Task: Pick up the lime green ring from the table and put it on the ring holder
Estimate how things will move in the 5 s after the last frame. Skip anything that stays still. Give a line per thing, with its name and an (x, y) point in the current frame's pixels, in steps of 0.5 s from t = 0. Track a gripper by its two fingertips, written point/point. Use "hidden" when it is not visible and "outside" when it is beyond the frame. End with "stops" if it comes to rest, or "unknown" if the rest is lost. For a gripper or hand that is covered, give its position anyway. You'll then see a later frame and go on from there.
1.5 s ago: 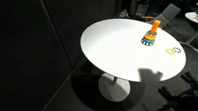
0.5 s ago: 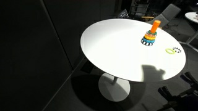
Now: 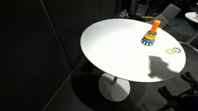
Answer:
gripper: outside outside outside/(188, 34) (192, 32)/(181, 34) (191, 32)/(181, 34) (189, 35)/(178, 37) (184, 40)/(174, 42) (178, 45)/(168, 46) (173, 47)/(164, 49) (170, 49)/(161, 51) (169, 50)/(161, 52)

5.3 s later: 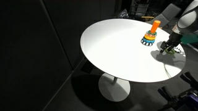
lime green ring: (170, 51) (168, 51) (168, 46) (169, 42) (171, 36) (172, 30) (169, 25) (166, 22) (162, 20) (159, 21) (157, 21)
gripper: (168, 51)/(161, 52) (165, 51)/(161, 52) (164, 50)/(162, 50) (165, 43)/(164, 43) (168, 37)/(166, 37) (168, 30)/(167, 30) (165, 25)/(163, 25) (163, 21)/(161, 21) (159, 19)/(157, 19) (156, 21)/(154, 20) (154, 21)/(152, 21)

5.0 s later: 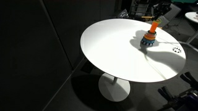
lime green ring: (157, 21) (157, 23) (157, 23) (157, 23) (157, 23) (156, 24) (152, 31) stops
gripper: (154, 21)/(152, 21) (156, 21)/(151, 21) (161, 20)/(150, 19) (163, 20)/(152, 19) (165, 20)/(154, 20) (168, 21)/(157, 20) (172, 22)/(160, 21) (173, 23)/(162, 23) (177, 25)/(165, 24) (183, 22)/(171, 22) (193, 16)/(180, 18)

